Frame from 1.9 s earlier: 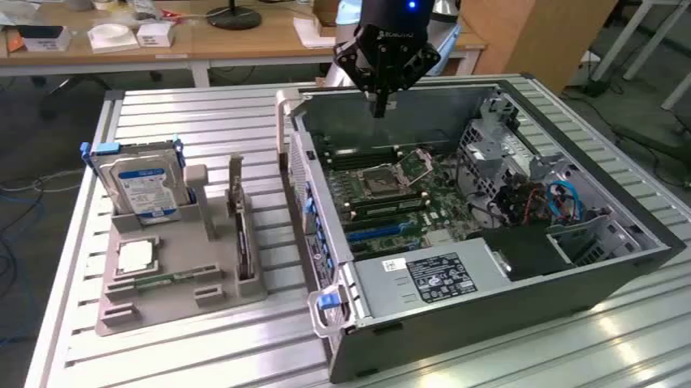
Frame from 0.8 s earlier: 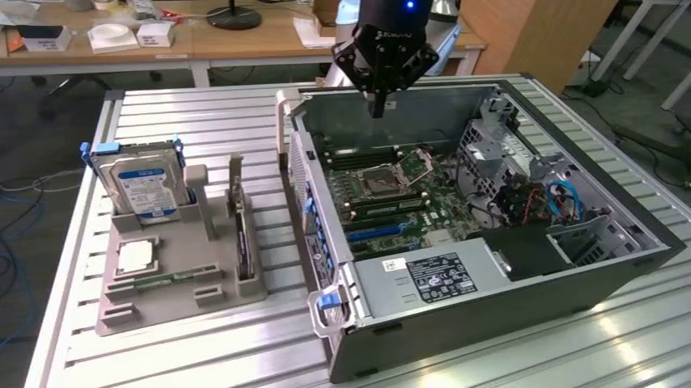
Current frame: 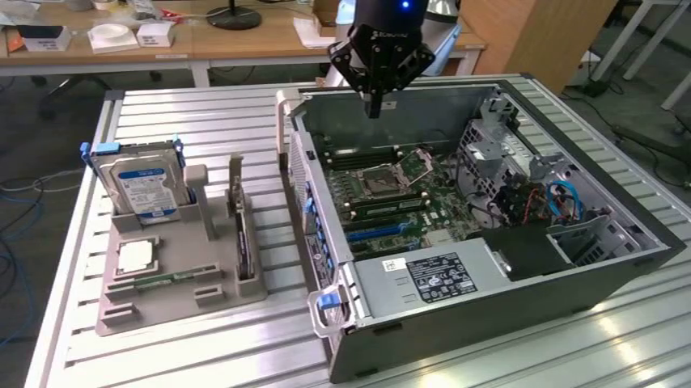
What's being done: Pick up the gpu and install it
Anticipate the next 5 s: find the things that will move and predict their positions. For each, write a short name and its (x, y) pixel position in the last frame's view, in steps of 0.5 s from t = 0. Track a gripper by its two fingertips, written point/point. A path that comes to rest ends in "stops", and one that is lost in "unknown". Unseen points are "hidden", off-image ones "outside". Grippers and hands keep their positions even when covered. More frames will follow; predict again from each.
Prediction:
gripper: (371, 115)/(371, 115) (368, 116)/(368, 116) (366, 116)/(366, 116) (363, 116)/(363, 116) (361, 116)/(361, 116) (360, 116)/(360, 116) (358, 116)/(358, 116) (356, 117)/(356, 117) (355, 117)/(355, 117) stops

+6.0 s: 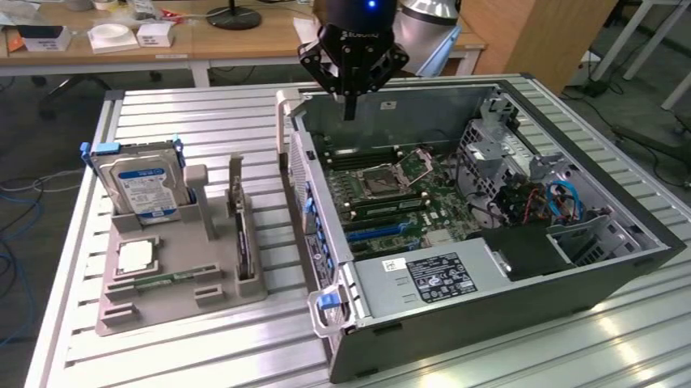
gripper: (347, 117)/(347, 117) (344, 118)/(344, 118) (342, 118)/(342, 118) (340, 118)/(340, 118) (338, 118)/(337, 118) (335, 119)/(335, 119) (333, 119)/(333, 119) (331, 119)/(330, 119) (328, 119)/(328, 119) stops

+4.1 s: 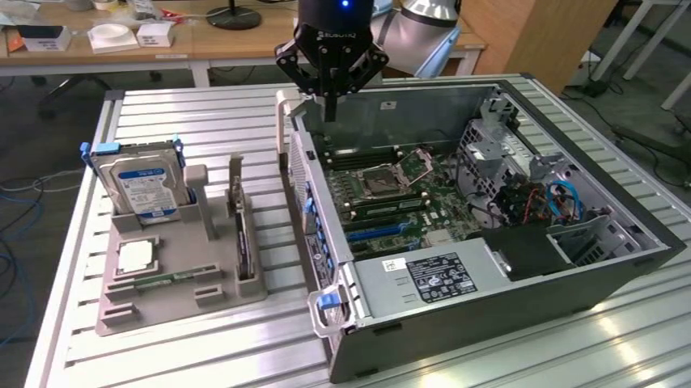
gripper: (328, 119)/(328, 119) (325, 119)/(325, 119) (323, 120)/(323, 120) (320, 120)/(320, 120) (318, 120)/(318, 120) (316, 120)/(315, 120) (313, 120)/(313, 120) (310, 121)/(310, 121) (308, 121)/(308, 121) stops

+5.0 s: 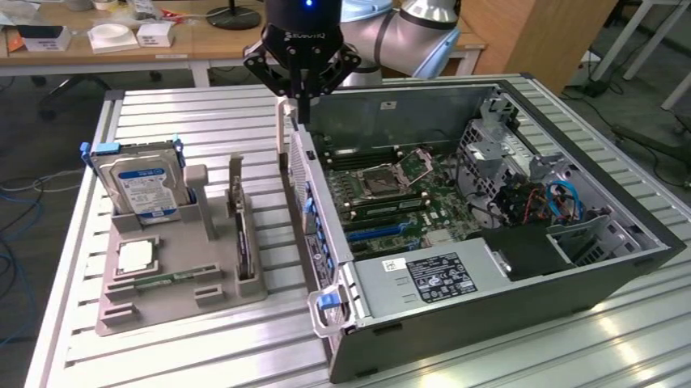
gripper: (303, 121)/(302, 121) (300, 122)/(299, 122) (297, 122)/(297, 122) (293, 122)/(293, 122) (290, 123)/(289, 123) (286, 123)/(286, 123) (281, 123)/(281, 123) (276, 124)/(276, 124) (271, 124)/(271, 124) (266, 125)/(266, 125) (262, 125)/(262, 125)

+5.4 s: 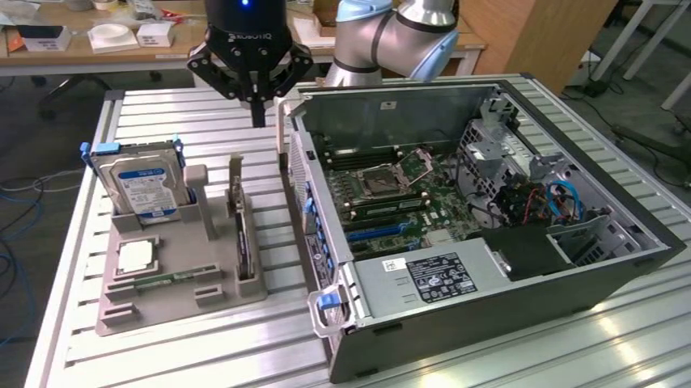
gripper: (259, 125)/(259, 125) (255, 126)/(255, 126) (250, 126)/(250, 126) (245, 126)/(245, 127) (241, 127)/(241, 127) (240, 127)/(240, 127) (240, 127)/(239, 127) (240, 127)/(239, 127) (245, 127)/(234, 128) (253, 126)/(226, 128) (257, 126)/(220, 129)

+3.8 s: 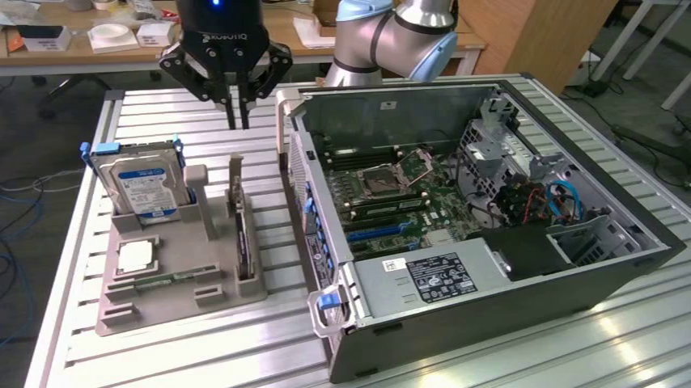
gripper: (243, 127)/(237, 127) (250, 126)/(229, 128) (257, 125)/(221, 128) (257, 128)/(220, 131) (256, 135)/(219, 138) (256, 146)/(218, 150) (255, 154)/(216, 158) (254, 161)/(215, 165) (254, 169)/(216, 173) (255, 178)/(217, 183) (255, 186)/(218, 190)

